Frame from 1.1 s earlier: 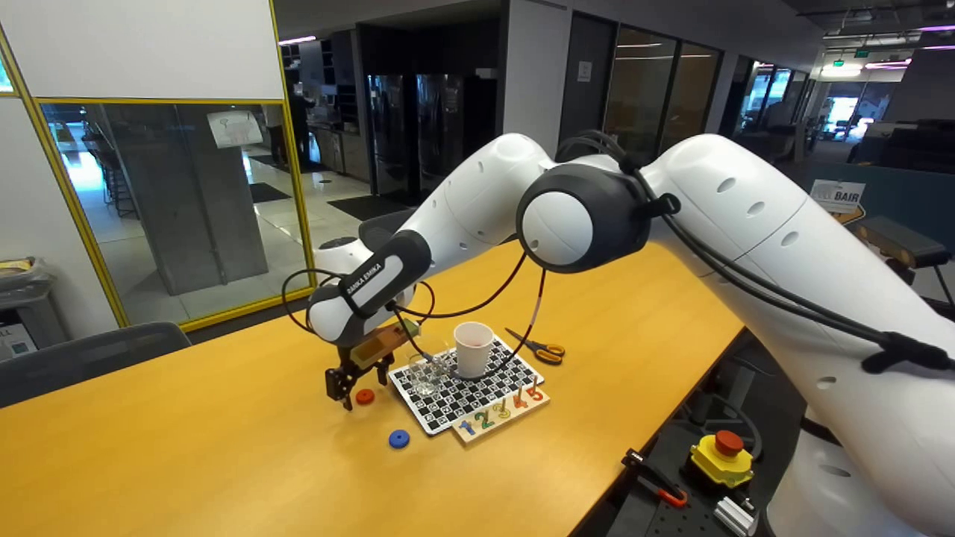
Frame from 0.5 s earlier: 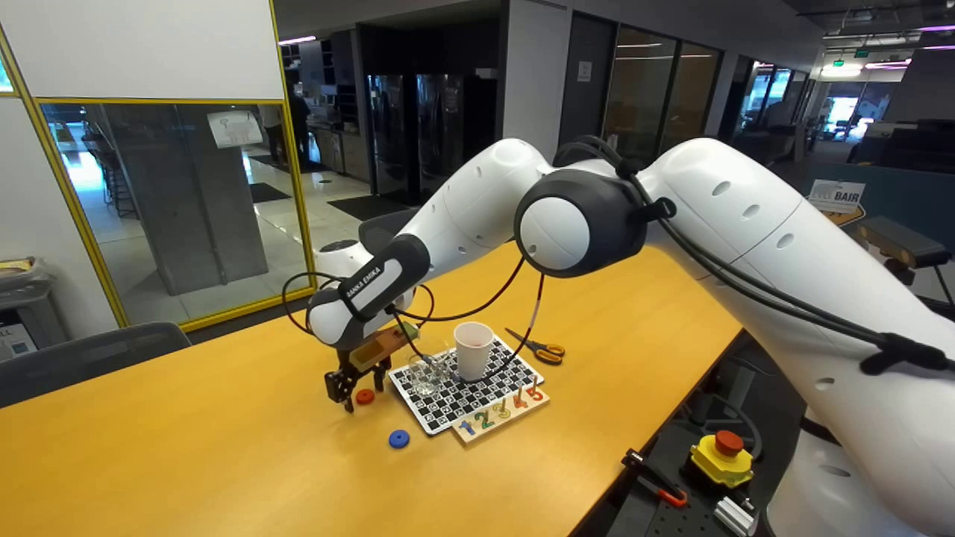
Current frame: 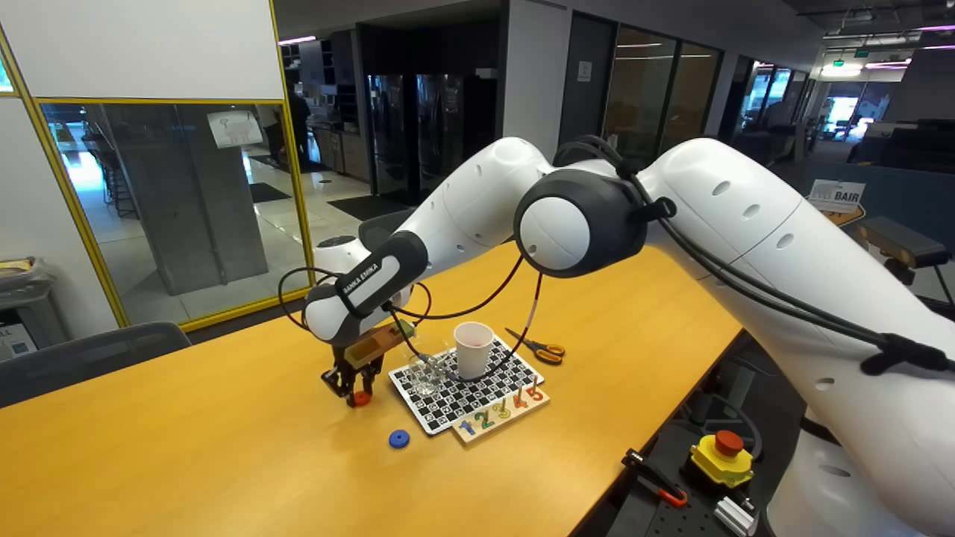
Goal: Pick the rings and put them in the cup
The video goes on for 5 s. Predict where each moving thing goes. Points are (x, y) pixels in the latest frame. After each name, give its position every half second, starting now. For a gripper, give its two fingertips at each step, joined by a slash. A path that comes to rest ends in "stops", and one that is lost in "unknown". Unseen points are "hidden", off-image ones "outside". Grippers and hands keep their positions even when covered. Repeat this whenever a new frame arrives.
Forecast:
red ring: (360, 398) (355, 372) (389, 314) (433, 319) (477, 334) (475, 334) hidden hidden hidden hidden hidden
gripper: (368, 393)/(353, 403) (364, 369)/(348, 377) (395, 307)/(377, 311) (460, 310)/(442, 312) (487, 334)/(469, 336) (484, 334)/(466, 335) (489, 332)/(460, 332) (470, 327)/(426, 329) (439, 392)/(387, 399) (428, 435)/(377, 439) (415, 438)/(368, 437)

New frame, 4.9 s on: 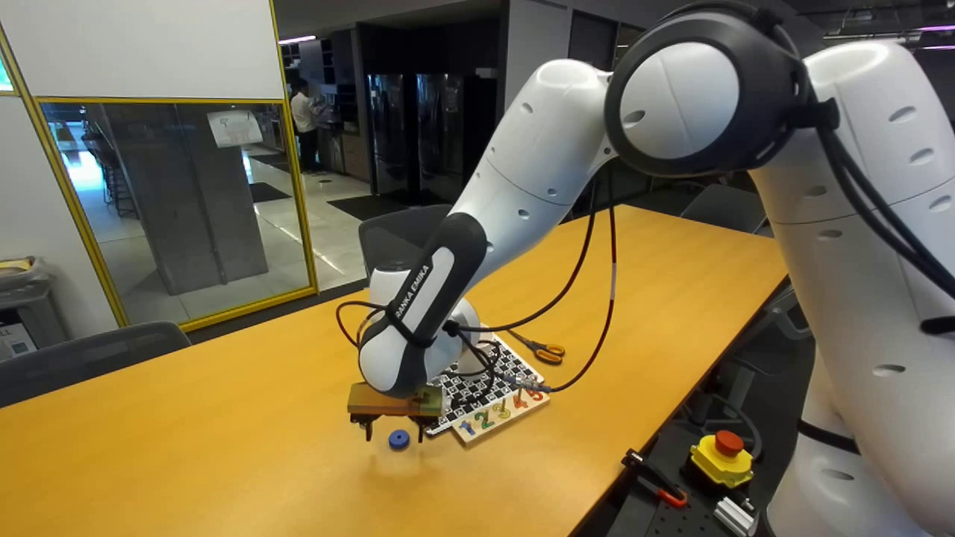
blue ring: (398, 439) (398, 439) (398, 439) (394, 440) (379, 399) (388, 385) (406, 385) (424, 385) (431, 391) stops
gripper: (418, 438)/(371, 437) (411, 439)/(365, 437) (412, 439)/(370, 437) (404, 443)/(383, 443) (388, 413)/(366, 413) (398, 341)/(378, 338) (425, 341)/(406, 339) (440, 343)/(407, 341) (475, 325)/(430, 331) (570, 285)/(526, 295) (656, 266)/(618, 270)

